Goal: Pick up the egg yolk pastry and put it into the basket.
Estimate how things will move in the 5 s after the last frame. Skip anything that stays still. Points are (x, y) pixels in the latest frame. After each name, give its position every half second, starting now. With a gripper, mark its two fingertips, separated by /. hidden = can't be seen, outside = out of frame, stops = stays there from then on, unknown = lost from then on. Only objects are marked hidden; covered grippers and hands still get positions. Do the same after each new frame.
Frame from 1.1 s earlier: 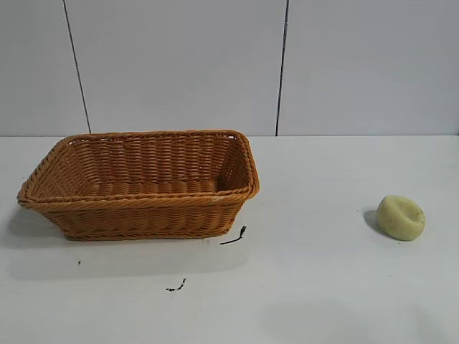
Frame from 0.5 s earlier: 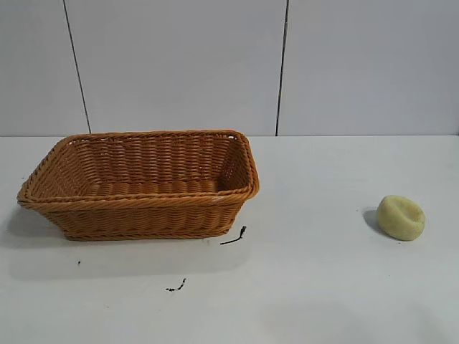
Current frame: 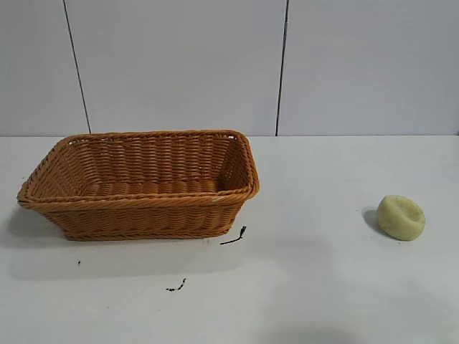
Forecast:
pale yellow egg yolk pastry: (401, 218) (401, 218) (401, 218) (401, 218) (401, 218) (401, 218) (405, 185) (399, 80) (320, 57) (173, 102) (160, 188)
robot's right gripper: outside outside (429, 171)/outside (391, 194)/(437, 197) (382, 205)/(427, 207) (383, 227)/(417, 229) (400, 214)/(412, 214) (414, 85)/(426, 86) (317, 58)/(328, 59) (160, 110)/(172, 109) (147, 173)/(169, 169)

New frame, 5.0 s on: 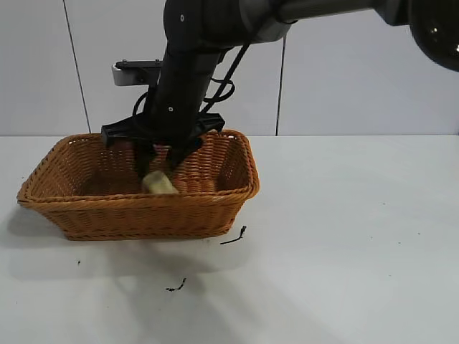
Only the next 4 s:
robot's right gripper: (149, 173)/(168, 170) (146, 107)/(184, 104) (285, 89)/(318, 87) (391, 77)/(425, 77) (419, 80)/(458, 82) outside outside stops

